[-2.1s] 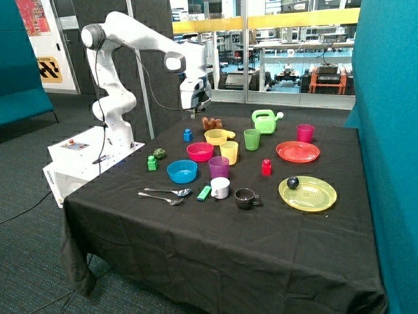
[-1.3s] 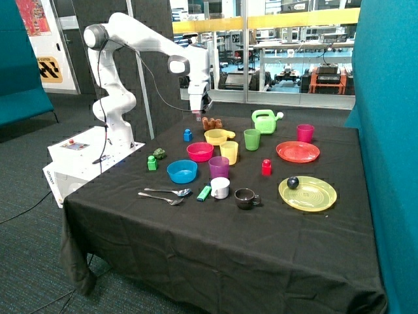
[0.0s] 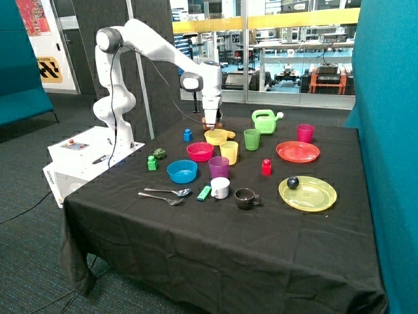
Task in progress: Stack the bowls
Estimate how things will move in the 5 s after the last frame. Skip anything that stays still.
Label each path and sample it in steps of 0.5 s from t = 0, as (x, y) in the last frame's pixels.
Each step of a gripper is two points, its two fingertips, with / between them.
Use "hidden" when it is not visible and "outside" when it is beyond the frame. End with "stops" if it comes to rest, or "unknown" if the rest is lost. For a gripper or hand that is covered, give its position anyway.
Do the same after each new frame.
yellow bowl: (216, 137) (216, 137) (216, 137) (216, 137) (216, 137) (216, 137) (216, 137) (215, 135) (214, 133) (212, 129) (206, 126)
gripper: (214, 130)/(214, 129) (217, 134)/(217, 132) (219, 135)/(219, 132) (218, 138)/(218, 135) (217, 140)/(217, 137) (216, 142)/(216, 140) (216, 142)/(217, 140) (216, 141)/(216, 141) (215, 138)/(215, 138) (213, 131)/(213, 130) (205, 125)/(205, 125)

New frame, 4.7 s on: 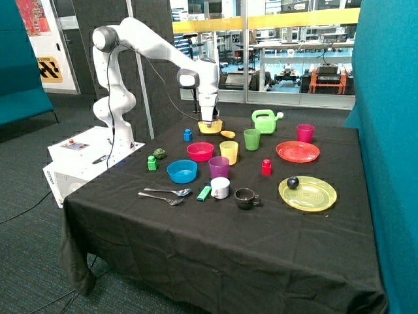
yellow bowl: (210, 126) (202, 126) (200, 130) (199, 135) (200, 140) (202, 144) stops
gripper: (211, 128)/(211, 128) (201, 127)/(201, 126) (196, 130)/(196, 130) (195, 136)/(195, 136) (196, 142)/(196, 142) (198, 146)/(198, 146) (199, 149)/(199, 149) (199, 150)/(199, 150) (199, 149)/(199, 149) (196, 151)/(198, 147) (195, 151)/(197, 147)

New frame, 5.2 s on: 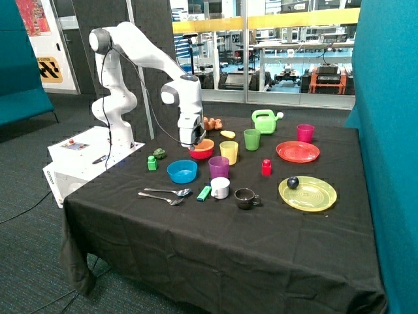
gripper: (193, 150)/(196, 146) (188, 150)/(193, 145) (183, 154)/(188, 149) (180, 157)/(186, 152) (180, 161)/(186, 156) (183, 165)/(189, 161) (185, 167)/(191, 162) (187, 167)/(191, 164) (189, 166)/(190, 165) (189, 165)/(190, 164) (190, 158)/(190, 158)

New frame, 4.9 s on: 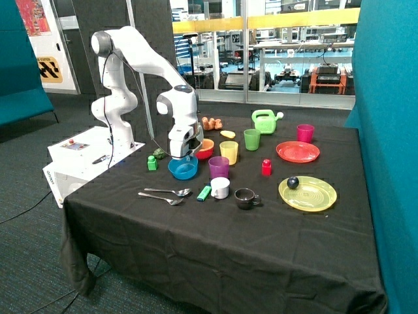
blue bowl: (183, 167) (188, 157) (194, 146) (199, 139) (199, 135) (199, 135) (200, 137) (201, 139) stops
gripper: (190, 160)/(190, 160) (193, 151)/(193, 150) (199, 139)/(199, 139) (202, 133)/(203, 133) (202, 129)/(202, 129) (201, 129)/(202, 129) (202, 132)/(202, 131) (203, 133)/(203, 133) stops

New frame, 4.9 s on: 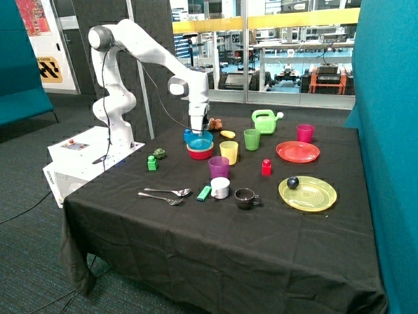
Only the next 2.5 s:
gripper: (202, 136)/(202, 136) (202, 137)/(202, 136) (202, 137)/(203, 136) (202, 138)/(203, 135) (200, 137)/(202, 132) (199, 132)/(201, 127)

